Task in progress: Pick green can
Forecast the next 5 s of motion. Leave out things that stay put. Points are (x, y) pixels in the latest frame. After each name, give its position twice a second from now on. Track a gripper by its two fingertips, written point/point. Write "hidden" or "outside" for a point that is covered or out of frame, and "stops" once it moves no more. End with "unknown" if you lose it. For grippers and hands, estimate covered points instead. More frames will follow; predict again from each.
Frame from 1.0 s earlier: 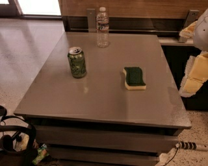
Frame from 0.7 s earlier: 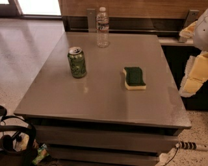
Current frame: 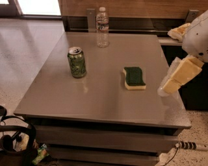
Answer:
robot gripper: (161, 93)/(169, 33) (135, 91)/(149, 35) (110, 86)/(126, 40) (109, 86)/(126, 40) (105, 82)/(123, 39) (98, 77)/(118, 38) (89, 73)/(111, 36) (80, 71)/(102, 36) (71, 76)/(89, 40) (68, 74)/(82, 45) (67, 68)/(77, 49)

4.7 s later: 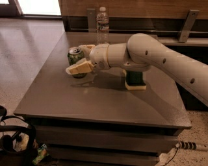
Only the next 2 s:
green soda can: (77, 63) (75, 64) (73, 64) (71, 62) (67, 56)
robot gripper: (67, 71)/(79, 47) (67, 67)/(76, 50) (66, 66)/(74, 51) (64, 65)/(72, 49) (60, 60)/(68, 43)

